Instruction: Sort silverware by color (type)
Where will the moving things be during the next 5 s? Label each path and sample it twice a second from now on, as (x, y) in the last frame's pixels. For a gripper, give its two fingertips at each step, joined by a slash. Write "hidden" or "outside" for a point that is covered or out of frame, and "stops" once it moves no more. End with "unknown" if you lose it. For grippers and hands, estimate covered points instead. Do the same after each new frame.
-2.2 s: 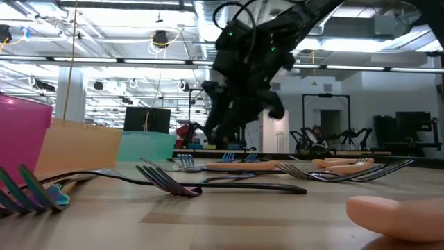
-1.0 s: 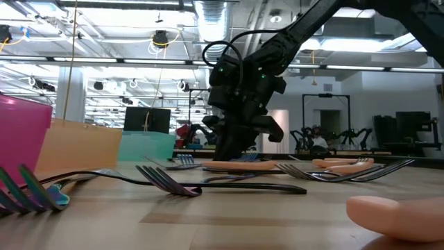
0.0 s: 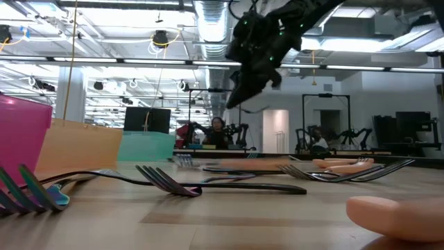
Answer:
blue metal fork: (248, 110) (235, 63) (222, 16) (214, 11) (207, 5) (202, 2) (202, 3) (202, 3) (200, 6) (179, 13) (121, 15)
robot's left gripper: outside outside outside outside outside outside outside outside outside outside (143, 12)/(143, 11)
robot's right gripper: (228, 105)/(227, 105) (230, 58)/(230, 58) (210, 2)/(210, 3) outside outside outside outside outside outside (216, 5)/(213, 17) (250, 12)/(246, 22)

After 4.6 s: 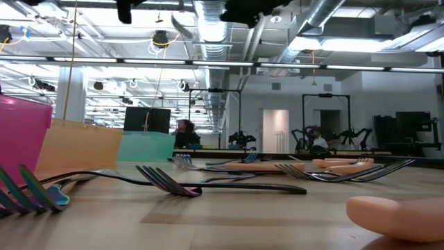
blue metal fork: (173, 15) (108, 15) (48, 15) (14, 20) (2, 49) hidden hidden hidden hidden hidden hidden
robot's left gripper: outside (136, 12)/(137, 11) (57, 27)/(57, 27) outside outside outside outside outside outside outside outside
robot's right gripper: (226, 8)/(222, 19) (251, 13)/(247, 22) (251, 20)/(248, 28) (251, 20)/(248, 29) (254, 23)/(250, 31) stops

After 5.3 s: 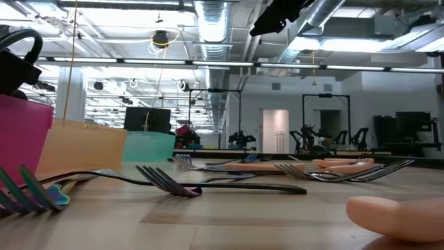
dark metal fork: (368, 164) (368, 164) (368, 164) (368, 164) (368, 164) (368, 164) (368, 164) (368, 164) (368, 164) (365, 162) (352, 150)
robot's left gripper: outside outside (12, 19)/(8, 14) outside outside stops
robot's right gripper: (255, 26)/(251, 34) (255, 26)/(251, 34) (254, 21)/(250, 32) (216, 60)/(209, 69) (224, 151)/(218, 146) (243, 112)/(237, 107) (267, 122)/(262, 116) (323, 138)/(329, 137) (354, 149)/(364, 149) (361, 167)/(371, 164) (365, 168)/(367, 167)

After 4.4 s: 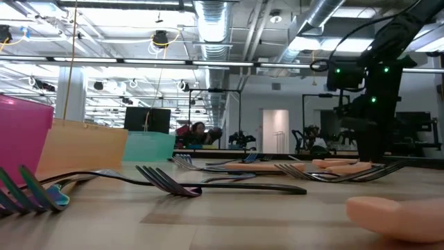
dark metal fork: (368, 164) (355, 153) (342, 141) (301, 81) (255, 36) (219, 21) (211, 13) (211, 7) (210, 1) (209, 5) (209, 7)
robot's right gripper: (362, 164)/(373, 162) (364, 169)/(369, 168) (355, 154)/(356, 154) (285, 74)/(285, 75) (259, 24)/(259, 25) (215, 11)/(215, 13) (202, 2)/(202, 4) outside outside outside outside

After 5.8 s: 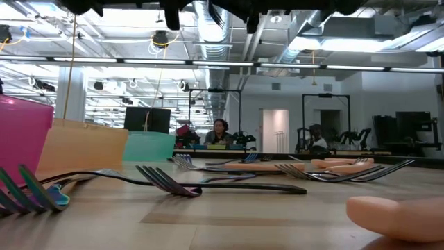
dark metal fork: (211, 6) (185, 33) (159, 61) hidden hidden hidden hidden hidden hidden hidden hidden
robot's left gripper: outside (200, 25)/(200, 25) (159, 69)/(159, 69) (142, 107)/(142, 107) (129, 130)/(129, 130) (114, 145)/(114, 145) (117, 149)/(117, 149) (116, 148)/(116, 148) (116, 152)/(116, 152) (120, 155)/(120, 155) (122, 152)/(122, 153)
robot's right gripper: outside/(210, 0) (242, 15)/(241, 29) (265, 26)/(260, 39) (271, 31)/(266, 44) (275, 37)/(270, 50) (276, 38)/(271, 51) (276, 38)/(271, 51) stops

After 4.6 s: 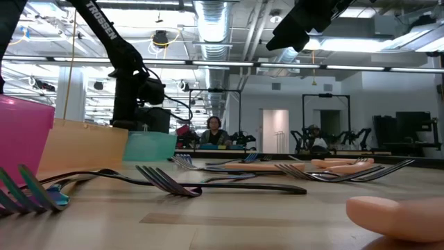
peach-handled fork: (336, 169) (336, 169) (336, 169) (336, 169) (336, 169) (336, 169) (336, 167) (349, 155) (357, 142) (331, 97) (297, 64)
peach-handled fork: (244, 167) (244, 167) (244, 167) (244, 167) (244, 167) (245, 166) (250, 165) (271, 163) (283, 162) (284, 162) (274, 162)
black metal fork: (354, 174) (354, 174) (354, 174) (354, 174) (354, 174) (351, 173) (336, 170) (315, 161) (305, 158) (281, 162) (260, 165)
black metal fork: (298, 173) (298, 173) (298, 173) (298, 173) (298, 173) (299, 173) (299, 170) (294, 162) (289, 159) (269, 161) (232, 163)
robot's left gripper: (120, 155)/(120, 155) (123, 147)/(123, 148) (149, 107)/(150, 106) (176, 11)/(176, 6) outside outside outside outside outside outside outside
robot's right gripper: (274, 35)/(268, 48) (272, 38)/(267, 50) (271, 61)/(272, 69) (331, 117)/(321, 119) (341, 142)/(323, 137) (350, 184)/(329, 177) (343, 185)/(337, 183) (349, 159)/(346, 157) (373, 157)/(369, 155) (353, 110)/(348, 110) (287, 61)/(286, 61)

